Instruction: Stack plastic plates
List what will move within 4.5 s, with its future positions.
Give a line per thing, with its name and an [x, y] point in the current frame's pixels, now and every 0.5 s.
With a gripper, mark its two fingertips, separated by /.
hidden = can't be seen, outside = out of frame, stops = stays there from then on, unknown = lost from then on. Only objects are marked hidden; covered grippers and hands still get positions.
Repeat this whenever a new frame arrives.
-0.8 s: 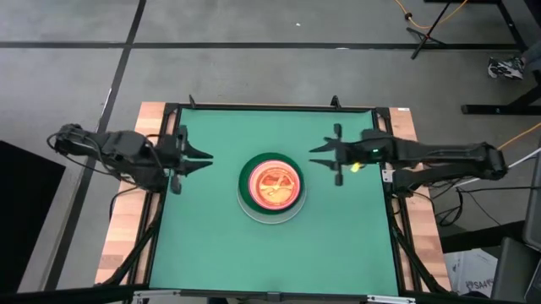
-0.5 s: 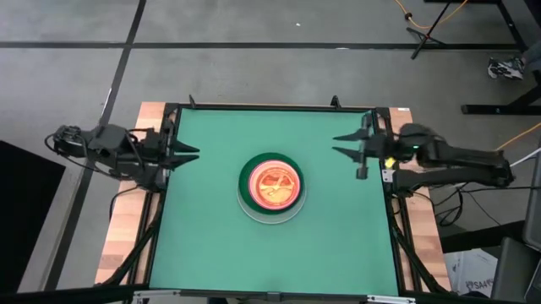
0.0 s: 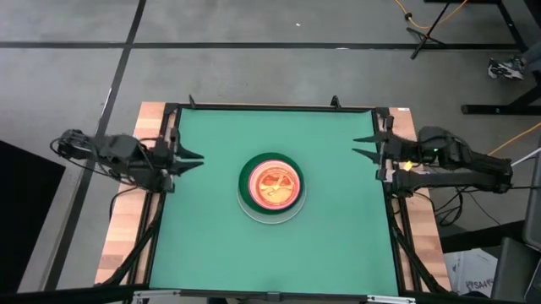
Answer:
robot's left gripper: [203, 157]/[203, 161] [217, 167]/[217, 172] [214, 161]/[214, 165] [212, 160]/[212, 164] [213, 165]/[213, 169] stops
robot's right gripper: [351, 148]/[353, 141] [337, 162]/[337, 155] [334, 172]/[334, 165] [344, 171]/[345, 164] [341, 173]/[342, 166] stops

